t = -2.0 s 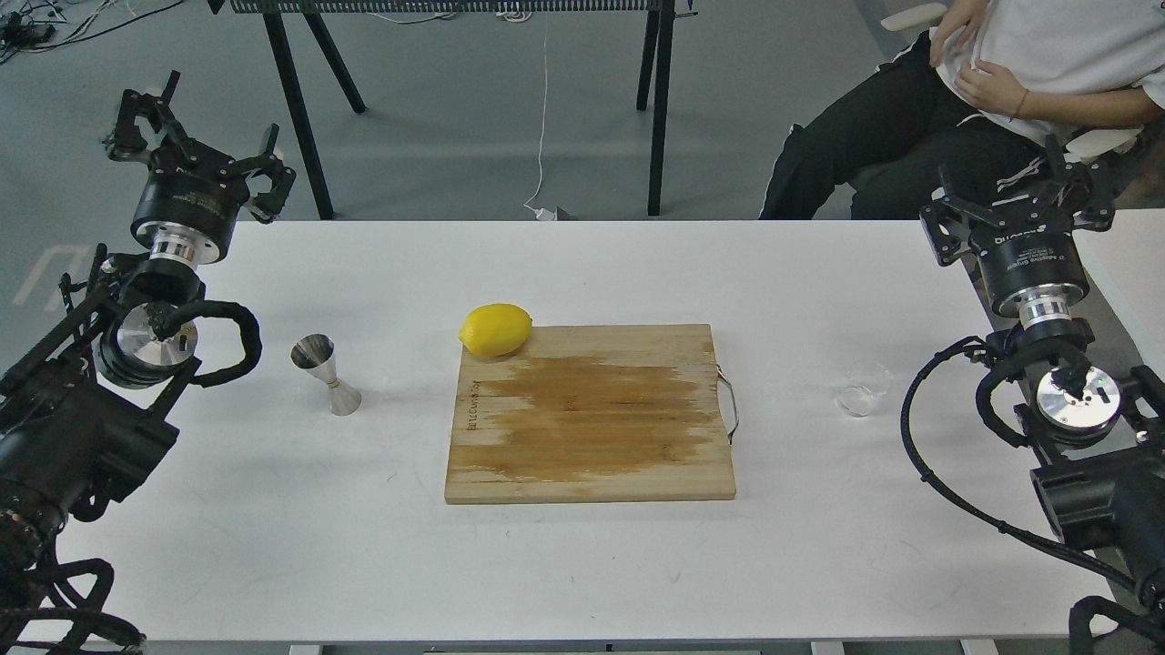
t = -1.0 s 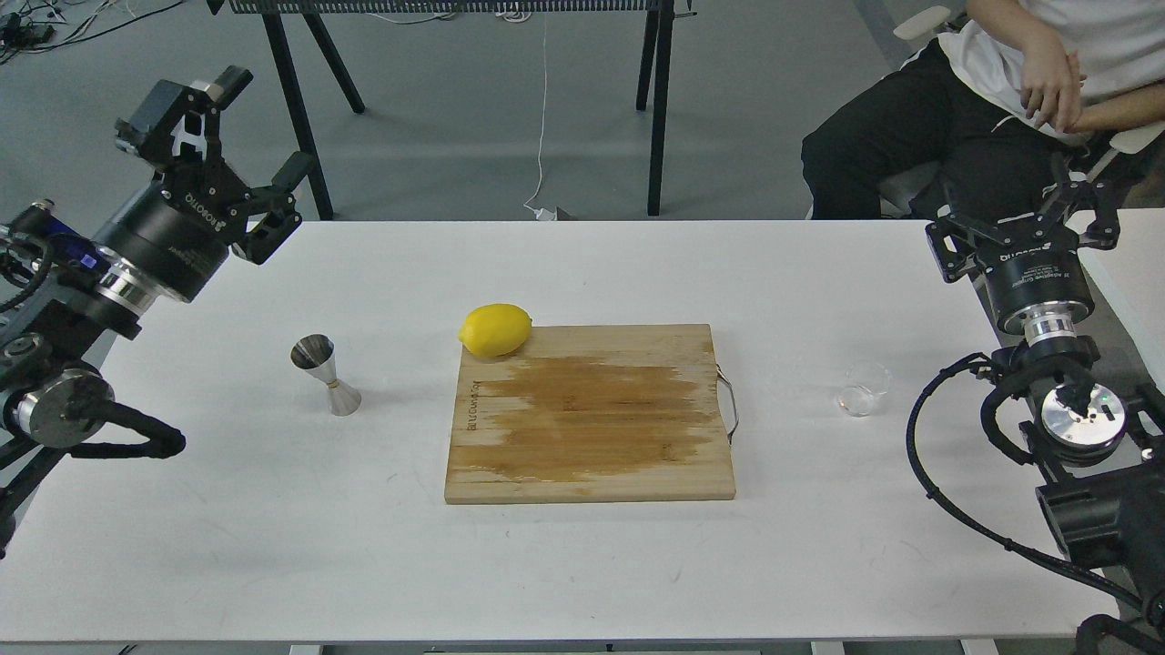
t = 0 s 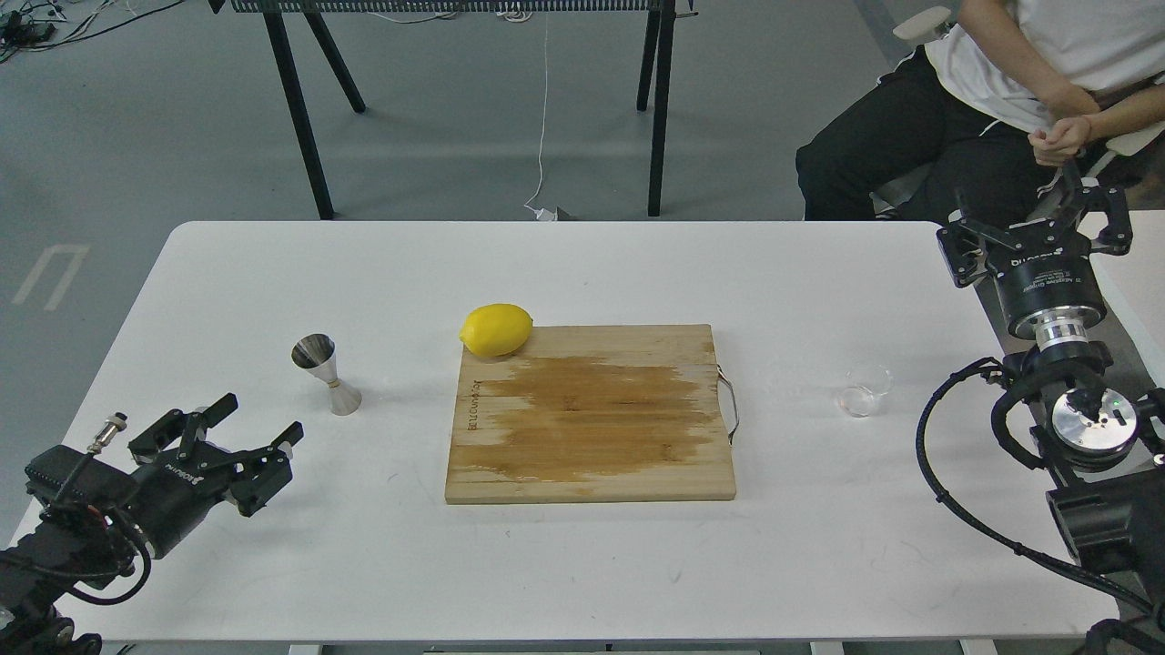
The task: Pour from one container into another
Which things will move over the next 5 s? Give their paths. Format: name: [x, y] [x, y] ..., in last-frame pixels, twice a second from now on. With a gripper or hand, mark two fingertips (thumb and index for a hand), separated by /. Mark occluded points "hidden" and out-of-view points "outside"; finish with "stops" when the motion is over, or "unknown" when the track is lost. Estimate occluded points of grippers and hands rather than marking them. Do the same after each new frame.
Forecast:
steel jigger: [326, 375] [326, 375] [326, 375] [322, 371] [322, 371] [335, 306] [480, 255] [587, 336] [592, 368] [584, 369] [581, 368]
hand on the left: [1089, 118]/[1069, 144] [1081, 129]/[1058, 153] [1034, 129]/[1045, 158] [1020, 140]/[1025, 169] [1005, 149]/[1001, 169] [1010, 151]/[1007, 172] [1012, 156]/[1010, 174] [1022, 157]/[1023, 176] stops
hand on the right: [1045, 129]/[1030, 140] [1029, 124]/[1016, 133] [1010, 124]/[994, 140] [1026, 135]/[1008, 155] [1010, 140]/[994, 160] [1029, 154]/[1013, 166] [1029, 160]/[1017, 175] [1027, 165]/[1018, 183] stops
robot's left gripper: [302, 431]/[241, 403] [342, 411]/[284, 390] [358, 387]/[316, 374] [349, 381]/[314, 370] [345, 368]/[334, 364] [352, 334]/[344, 331] [489, 242]/[481, 236] [607, 364]/[601, 356] [607, 378]/[594, 363] [609, 389]/[579, 356] [588, 388]/[552, 348]
robot's right gripper: [1068, 163]/[968, 188] [1075, 163]/[974, 188] [1096, 159]/[992, 184] [1095, 159]/[991, 184] [1095, 159]/[991, 184] [1099, 159]/[995, 184] outside/[1081, 196] outside/[1113, 204] stops

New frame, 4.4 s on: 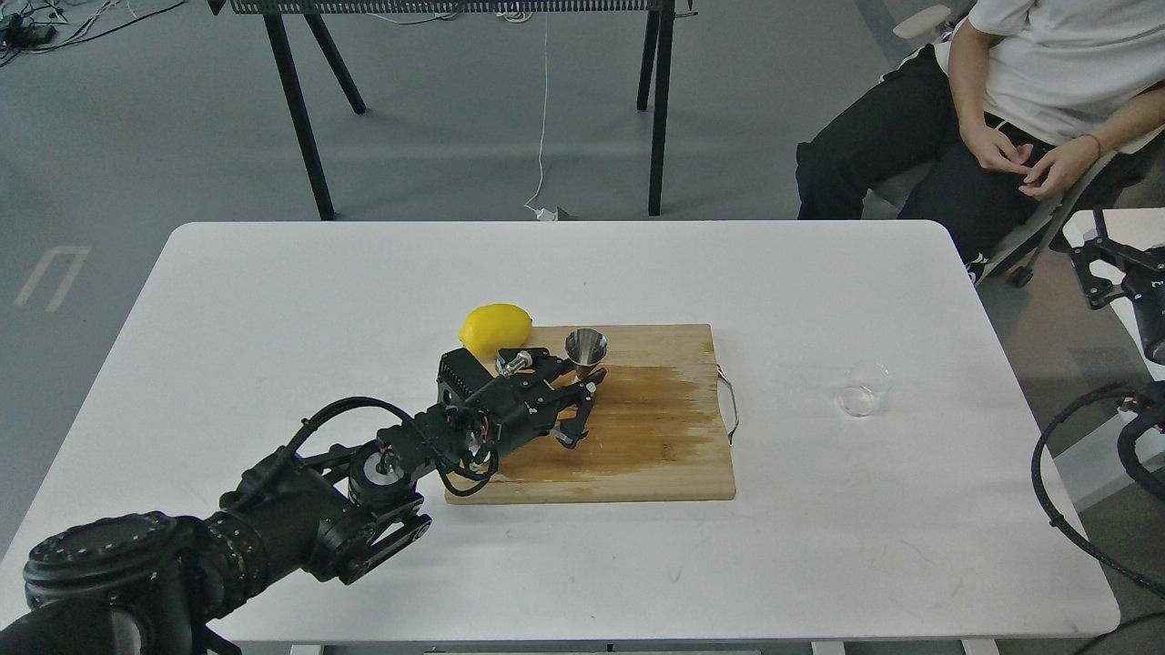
robot's left gripper: [608, 385]/[582, 357] [595, 391]/[559, 352] [516, 405]/[478, 364] [405, 210]/[357, 204] [212, 27]/[269, 102] [148, 70]/[233, 132] [162, 100]/[243, 159] [166, 112]/[247, 171] [164, 112]/[245, 170] [163, 116]/[243, 174] [154, 118]/[235, 176]
robot's right gripper: outside/[1108, 206] outside/[1108, 206] outside/[1106, 212] outside/[1111, 214] outside/[1068, 249] [1088, 304]/[997, 331] [964, 401]/[890, 410] [938, 380]/[867, 390] [911, 380]/[843, 390] [892, 378]/[836, 385] [871, 370]/[845, 373]

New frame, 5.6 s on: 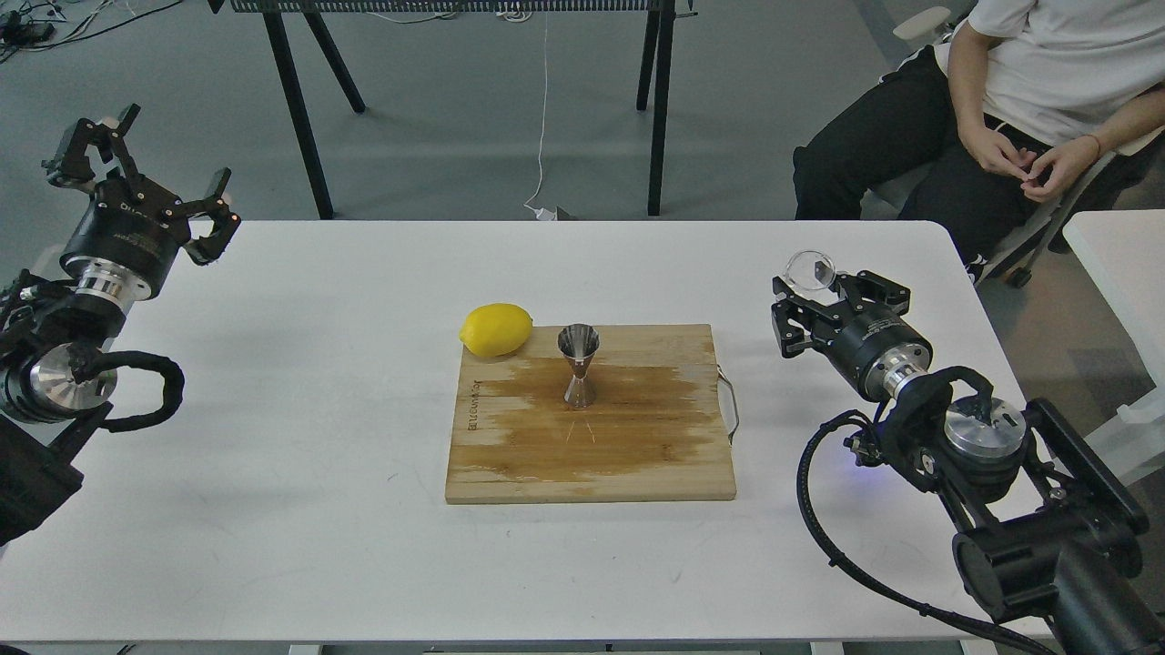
small clear glass cup: [810, 280] [707, 258] [632, 257] [610, 277] [597, 291] [587, 301] [597, 298] [592, 309] [595, 304] [581, 295] [578, 295]
robot's left gripper: [137, 112]/[220, 170] [122, 107]/[207, 165] [117, 109]/[203, 166] [115, 114]/[201, 171] [115, 122]/[200, 178] stops
robot's right gripper: [815, 269]/[790, 278] [719, 241]/[696, 260] [639, 232]/[624, 256] [605, 252]/[597, 278] [600, 255]/[596, 280] [583, 267]/[583, 291] [599, 266]/[600, 289] [592, 275]/[596, 296] [595, 271]/[600, 291] [573, 267]/[581, 286] [568, 271]/[579, 287]

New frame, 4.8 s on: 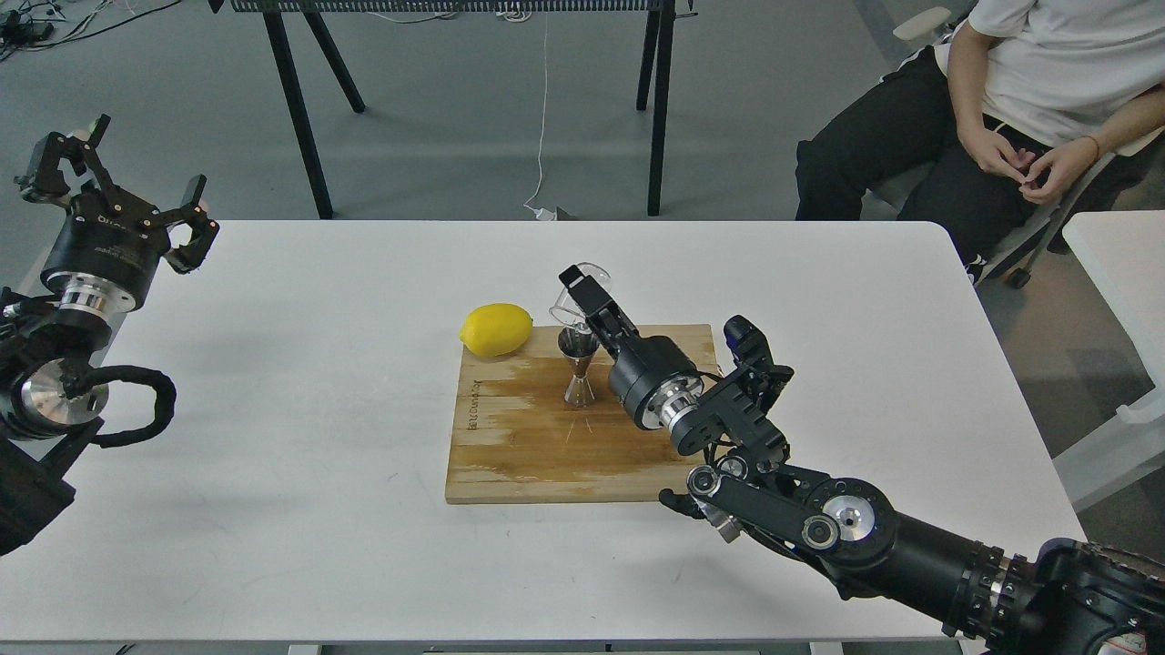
small clear glass cup: [579, 297] [575, 293] [579, 286] [717, 286] [840, 298] [844, 338] [848, 368] [853, 390] [859, 395] stops
robot's right gripper: [569, 275]/[579, 291] [562, 274]/[574, 288] [560, 272]/[573, 283] [714, 196]/[705, 222] [840, 279]/[816, 292] [864, 329]/[840, 333] [840, 359]/[816, 363] [860, 388]/[822, 394] [873, 387]/[833, 393] [901, 384]/[834, 394] [953, 279]/[876, 302]

